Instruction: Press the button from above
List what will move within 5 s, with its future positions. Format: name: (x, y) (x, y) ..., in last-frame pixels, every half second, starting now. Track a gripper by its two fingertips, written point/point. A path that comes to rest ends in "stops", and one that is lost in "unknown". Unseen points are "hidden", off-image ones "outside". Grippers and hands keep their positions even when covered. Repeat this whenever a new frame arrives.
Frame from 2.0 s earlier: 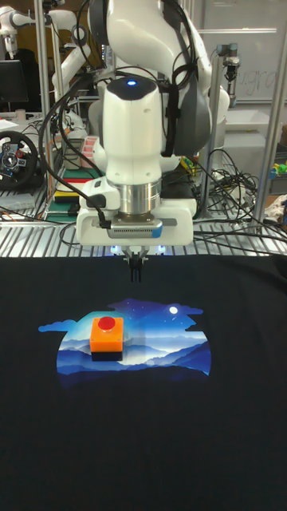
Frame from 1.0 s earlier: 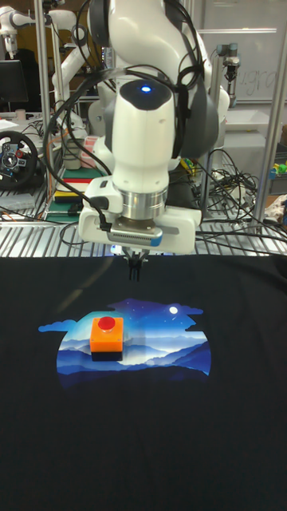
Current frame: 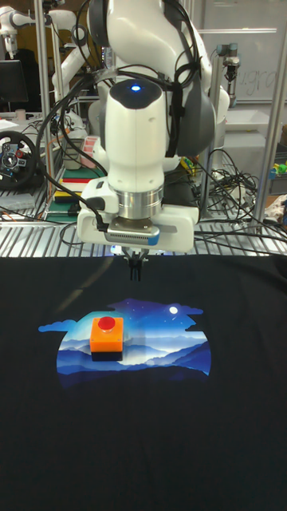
robot gripper: (131, 280)/(139, 281) (131, 280)/(139, 281) (131, 280)/(139, 281) (130, 281)/(138, 282) (128, 283)/(136, 284) (124, 286)/(132, 286) (115, 292)/(123, 292) (109, 296)/(117, 296) (102, 301)/(109, 301) (96, 305)/(103, 305) (94, 306)/(101, 306)

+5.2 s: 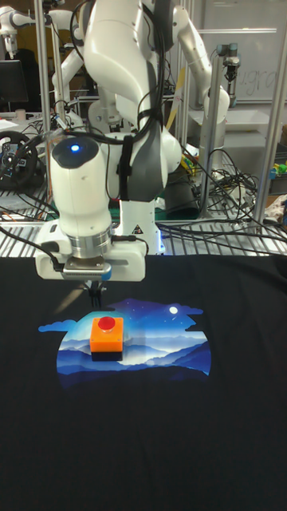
robot gripper: (93, 307)/(100, 307) (96, 311)/(102, 311) (98, 315)/(105, 315) (100, 318)/(107, 318) (100, 318)/(107, 318) (101, 319)/(108, 319) (102, 321)/(109, 321) (103, 322)/(109, 322) (103, 323)/(109, 323) stops

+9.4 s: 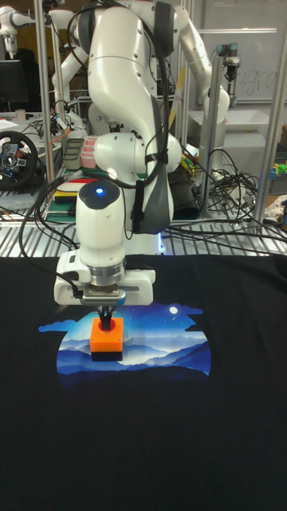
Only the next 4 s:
robot gripper: (103, 330)/(109, 330) (103, 330)/(109, 330) (103, 330)/(109, 330) (103, 330)/(109, 330) (103, 321)/(110, 321) (103, 312)/(110, 312) (102, 301)/(109, 301) (99, 290)/(107, 290) (98, 285)/(106, 285)

